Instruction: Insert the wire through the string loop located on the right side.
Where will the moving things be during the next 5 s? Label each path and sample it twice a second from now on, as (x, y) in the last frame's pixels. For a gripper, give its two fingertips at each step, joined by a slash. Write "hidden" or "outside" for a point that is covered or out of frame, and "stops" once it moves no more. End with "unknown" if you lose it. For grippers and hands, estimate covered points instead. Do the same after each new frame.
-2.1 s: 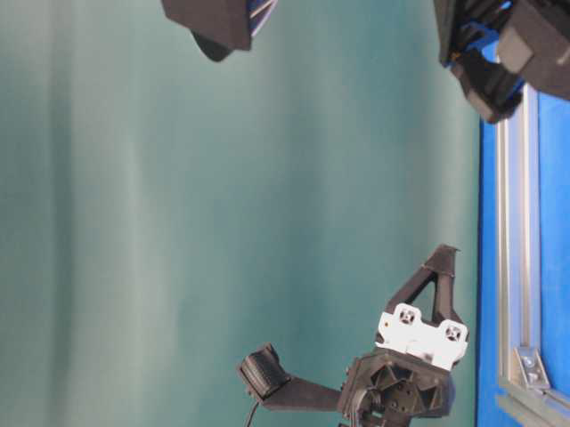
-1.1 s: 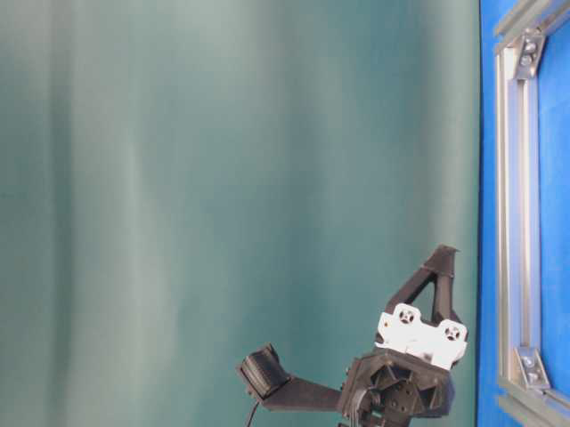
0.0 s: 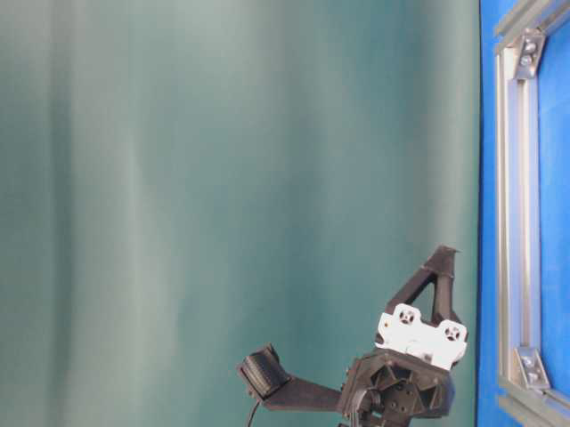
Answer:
left gripper: (456, 250)/(453, 249) (457, 250)/(454, 249) (458, 250)/(455, 249) (458, 250)/(455, 249) (458, 250)/(455, 249) (458, 250)/(455, 249) (458, 250)/(455, 249) (458, 250)/(455, 249) (491, 250)/(487, 249) (534, 251)/(528, 249) (568, 252)/(566, 251)

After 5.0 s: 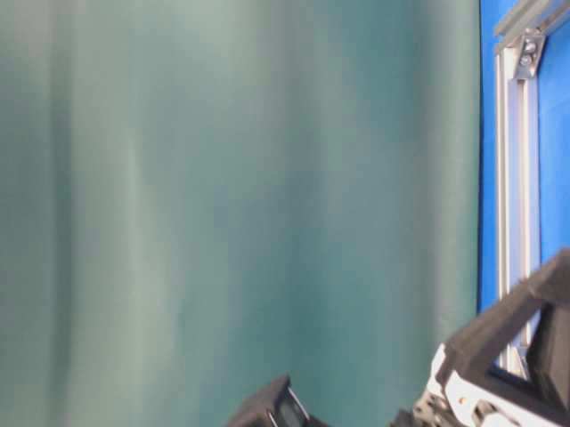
left gripper: (568, 253)/(566, 252) (558, 78)/(552, 77) outside outside outside outside outside outside outside outside outside

